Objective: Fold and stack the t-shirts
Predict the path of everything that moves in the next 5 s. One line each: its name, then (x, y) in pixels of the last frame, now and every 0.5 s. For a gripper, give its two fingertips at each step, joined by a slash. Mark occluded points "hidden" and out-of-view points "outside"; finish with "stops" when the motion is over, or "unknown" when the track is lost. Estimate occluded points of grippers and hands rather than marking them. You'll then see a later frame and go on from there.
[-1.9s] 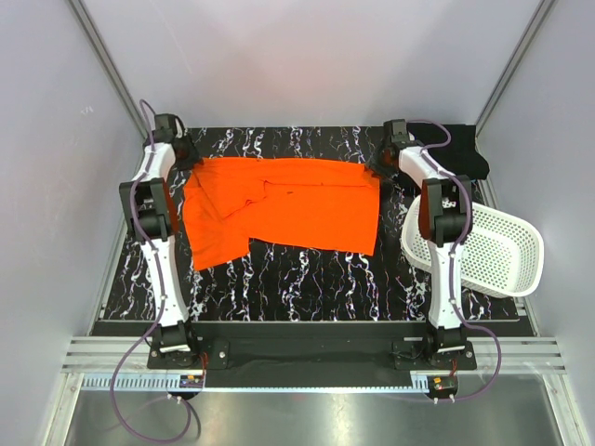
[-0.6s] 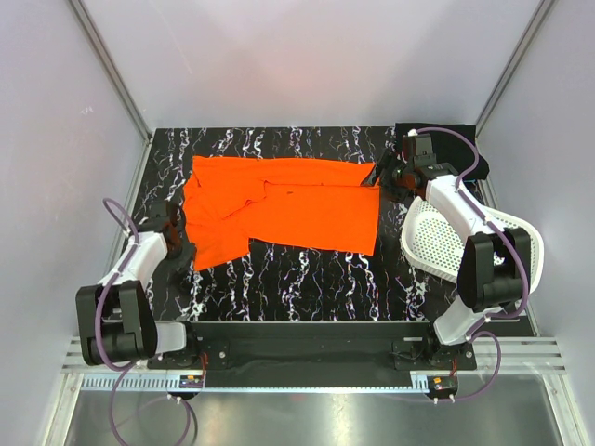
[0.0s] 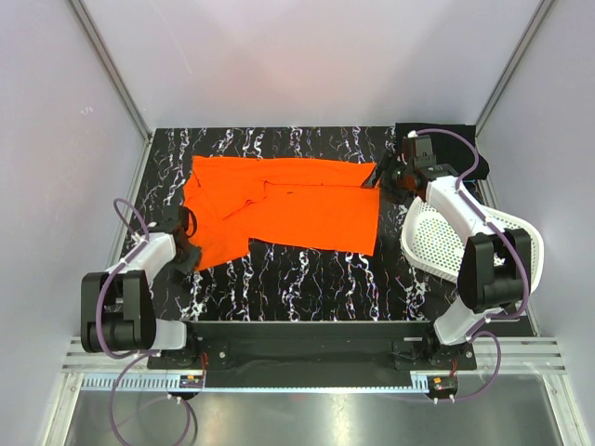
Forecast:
orange t-shirt: (277, 205) (277, 205) (280, 203) (281, 201) (282, 199) (282, 199) (282, 197) (282, 192) (282, 190) stops
robot's left gripper: (193, 270)/(196, 266) (192, 265)/(192, 265) (185, 234)/(185, 234) (189, 201)/(189, 201) (190, 192)/(190, 192) (189, 190)/(189, 190) (189, 190)/(189, 190) (192, 172)/(192, 172) (194, 165)/(194, 165) stops
robot's right gripper: (362, 186)/(381, 196) (356, 207)/(376, 214) (351, 244)/(370, 241) (359, 261)/(369, 247) (361, 259)/(367, 245) (369, 250)/(372, 244) (375, 249)/(375, 249) (378, 216)/(378, 216) (377, 199)/(377, 199) (376, 194)/(376, 194) (375, 189)/(375, 189)

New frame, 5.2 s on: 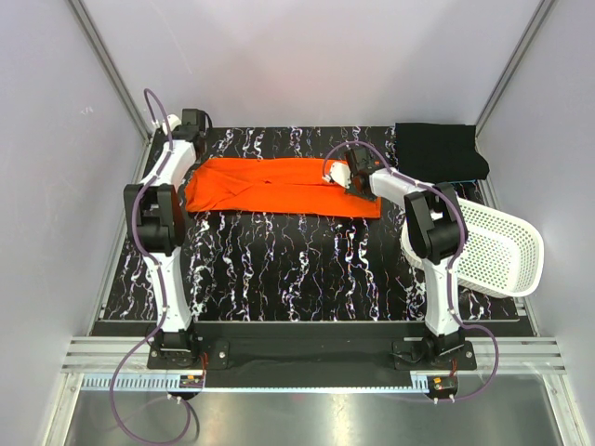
orange t-shirt: (282, 186) (282, 186) (283, 185) (284, 185) (284, 185) (287, 186) (293, 187) stops
robot's left gripper: (193, 166)/(193, 166) (193, 164)/(193, 164) (193, 162)/(193, 162) (197, 160)/(200, 157) (199, 158)/(207, 153) (191, 202)/(200, 196) (191, 210)/(200, 203) (200, 212)/(207, 206) (203, 193)/(203, 193) (190, 196)/(195, 191) (188, 207)/(193, 198)
robot's right gripper: (375, 192)/(375, 192) (376, 189)/(376, 189) (379, 188)/(379, 188) (381, 190)/(385, 181) (366, 177)/(367, 177) (361, 204)/(361, 204) (372, 209)/(372, 209) (373, 209)/(373, 209) (378, 213)/(378, 213) stops

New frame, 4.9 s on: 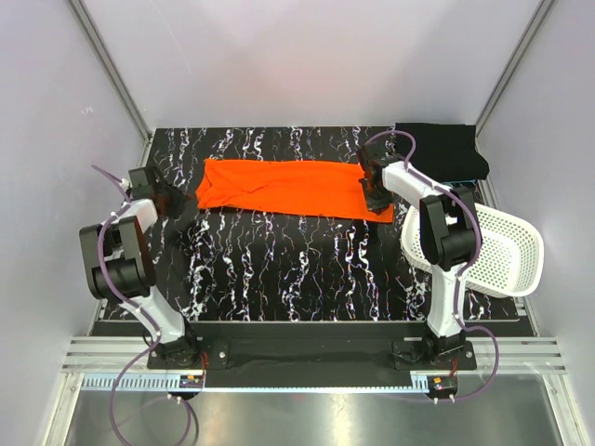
orange t-shirt: (296, 189) (296, 189) (294, 189) (291, 194) (279, 199) (275, 201) stops
robot's left gripper: (186, 206)/(191, 198) (196, 210)/(200, 202) (200, 203)/(200, 203) (190, 207)/(190, 207) (178, 224)/(178, 224) (155, 222)/(159, 216) (177, 209)/(181, 203) (180, 199)/(184, 192) (184, 198)/(188, 192) (187, 195)/(191, 190) (191, 191)/(191, 191)
robot's right gripper: (379, 212)/(379, 212) (379, 212)/(379, 212) (381, 216)/(381, 216) (385, 224)/(385, 224) (378, 206)/(379, 206) (269, 182)/(276, 178) (230, 220)/(233, 212) (222, 218)/(224, 209) (226, 212)/(227, 208) (225, 205)/(225, 205) (230, 203)/(230, 203)

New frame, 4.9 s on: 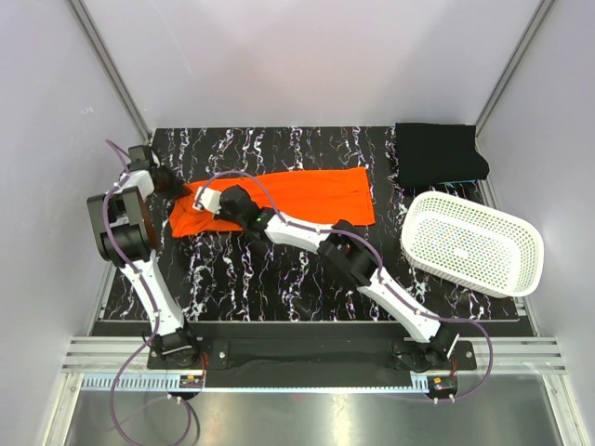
orange t-shirt: (274, 202) (273, 199) (272, 198) (272, 198) (273, 199) (273, 199) (273, 199) (273, 199) (273, 199) (272, 195) (271, 190)
robot's left gripper: (191, 192)/(191, 192) (198, 167)/(198, 167) (206, 167)/(206, 167) (208, 169)/(208, 169) (207, 175)/(207, 175) (198, 180)/(198, 180) (194, 201)/(195, 201) (187, 197)/(190, 194) (195, 207)/(198, 204) (192, 201)/(195, 198) (191, 157)/(195, 154)
robot's right gripper: (229, 202)/(229, 202) (235, 199)/(235, 199) (242, 195)/(242, 195) (245, 193)/(245, 193) (241, 191)/(241, 191) (246, 202)/(246, 202) (244, 203)/(244, 203) (243, 207)/(245, 204) (237, 205)/(237, 205) (256, 209)/(256, 209) (291, 174)/(291, 174)

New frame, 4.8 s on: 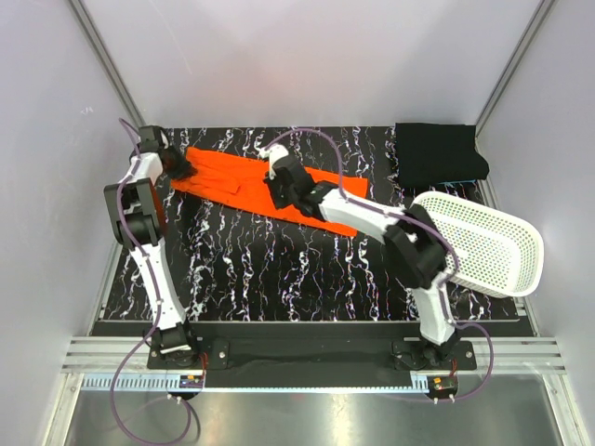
orange t-shirt: (271, 190) (271, 190) (271, 190) (268, 200) (259, 236) (259, 237) (259, 239) (273, 234) (294, 225) stops
robot's left gripper: (192, 173)/(195, 170) (238, 144)/(239, 144) (310, 212)/(310, 212) (298, 231)/(298, 231) (243, 269)/(245, 268) (221, 179)/(221, 179) (223, 188)/(223, 188) (245, 174)/(245, 174) (292, 162)/(292, 162) (254, 176)/(258, 174) (251, 276)/(259, 273)
robot's right gripper: (274, 194)/(274, 194) (326, 180)/(326, 180) (364, 185)/(364, 185) (365, 198)/(365, 198) (326, 239)/(333, 238) (321, 276)/(335, 276) (325, 284)/(332, 284) (337, 287)/(337, 287) (342, 285)/(342, 285) (333, 289)/(333, 289) (334, 290)/(334, 290)

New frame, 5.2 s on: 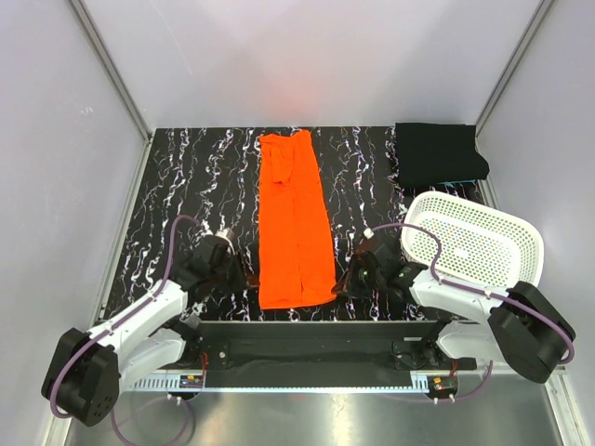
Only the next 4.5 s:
orange t-shirt: (295, 222) (295, 222) (295, 222) (295, 224) (295, 226) (294, 217) (292, 201) (291, 189) stops
robot's left gripper: (251, 285)/(259, 282) (255, 295)/(263, 292) (257, 298)/(264, 296) (261, 298)/(261, 298) (261, 300)/(261, 300) (262, 289)/(262, 289) (260, 226)/(260, 226) (258, 188)/(258, 188) (257, 184)/(259, 183) (246, 188)/(248, 187)
robot's right gripper: (334, 291)/(334, 291) (334, 295)/(338, 296) (336, 302)/(342, 304) (337, 304)/(337, 304) (335, 300)/(335, 300) (334, 291)/(334, 291) (320, 218)/(320, 218) (320, 185)/(320, 185) (317, 179)/(317, 179) (323, 178)/(327, 179)

